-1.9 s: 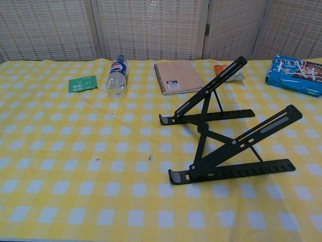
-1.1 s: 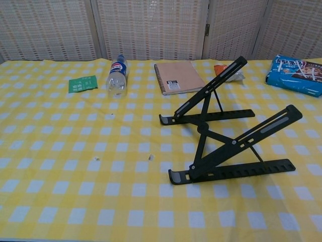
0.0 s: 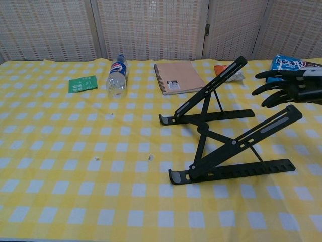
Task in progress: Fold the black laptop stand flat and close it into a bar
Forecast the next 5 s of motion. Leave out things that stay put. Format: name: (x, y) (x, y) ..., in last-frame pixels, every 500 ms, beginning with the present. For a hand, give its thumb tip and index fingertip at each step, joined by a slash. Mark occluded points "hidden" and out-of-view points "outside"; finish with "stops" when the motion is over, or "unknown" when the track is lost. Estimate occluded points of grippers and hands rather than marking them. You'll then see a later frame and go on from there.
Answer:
black laptop stand: (224, 132) (221, 131) (205, 129) (182, 129) (171, 131) (167, 132) (152, 137) (133, 146) (129, 148) stops
right robot hand: (282, 77)/(256, 76) (234, 88)/(211, 87) (206, 89)/(184, 90) (176, 92)/(153, 93) (173, 82)/(150, 82) (158, 82)/(136, 82) (122, 91)/(98, 89) (105, 110)/(71, 107) (144, 82)/(105, 76) (188, 92)/(151, 84) (199, 114)/(160, 108)

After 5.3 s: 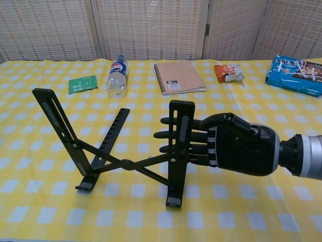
left robot hand: outside outside outside outside (26, 169)/(49, 126) (60, 170)/(79, 131) (72, 164)/(87, 132) (78, 162)/(91, 134) (79, 162)/(89, 142) (85, 160)/(90, 147) (84, 160)/(90, 149)
right robot hand: (200, 126)/(161, 120) (200, 135)/(162, 130) (200, 130)/(160, 123) (207, 87)/(163, 77) (212, 59)/(166, 49) (201, 95)/(157, 87) (188, 122)/(146, 114) (187, 124)/(142, 117) (188, 114)/(143, 106) (187, 104)/(144, 96) (186, 105)/(143, 98)

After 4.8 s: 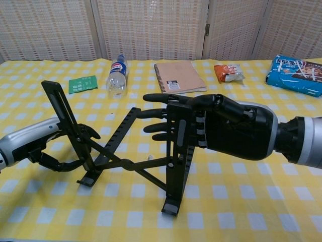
black laptop stand: (131, 148) (131, 148) (129, 150) (130, 149) (134, 145) (142, 144) (143, 156) stops
left robot hand: (85, 160)/(91, 149) (82, 160)/(88, 149) (80, 161)/(86, 149) (75, 155)/(94, 133) (75, 133)/(94, 108) (84, 117)/(95, 91) (75, 111)/(96, 83) (87, 120)/(116, 79) (106, 127)/(137, 88) (108, 128)/(138, 90) (109, 129)/(139, 89)
right robot hand: (186, 105)/(143, 97) (185, 106)/(142, 99) (186, 106)/(144, 98) (213, 80)/(170, 70) (268, 18)/(218, 10) (288, 4)/(242, 0) (271, 39)/(235, 22) (217, 131)/(203, 130) (193, 156)/(191, 154) (197, 151)/(195, 150) (188, 164)/(193, 154)

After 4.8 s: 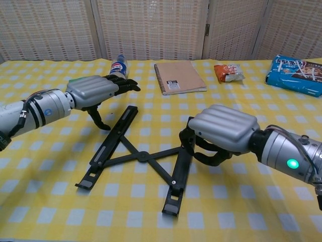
black laptop stand: (143, 156) (143, 156) (143, 156) (143, 156) (144, 156) (143, 157) (142, 158) (140, 160) (140, 161) (140, 161) (137, 160)
left robot hand: (110, 129)/(139, 90) (108, 128)/(137, 88) (109, 128)/(138, 88) (111, 129)/(139, 88) (112, 129)/(141, 89) (115, 131)/(143, 91) (119, 135)/(148, 94) (121, 136)/(150, 93) (108, 127)/(134, 82) (90, 120)/(112, 72) (83, 118)/(104, 71)
right robot hand: (195, 155)/(192, 154) (179, 176)/(194, 155) (197, 175)/(204, 152) (196, 170)/(193, 152) (193, 168)/(184, 153) (186, 167)/(176, 153) (176, 165)/(166, 151) (167, 164)/(154, 150) (169, 178)/(127, 149) (171, 188)/(110, 158) (159, 181)/(106, 160)

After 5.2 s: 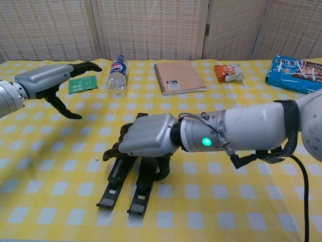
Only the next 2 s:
left robot hand: (81, 117)/(101, 70) (78, 117)/(98, 69) (71, 112)/(90, 63) (47, 105)/(64, 53) outside
right robot hand: (153, 177)/(104, 159) (150, 169)/(119, 159) (174, 149)/(133, 127) (245, 107)/(219, 71) outside

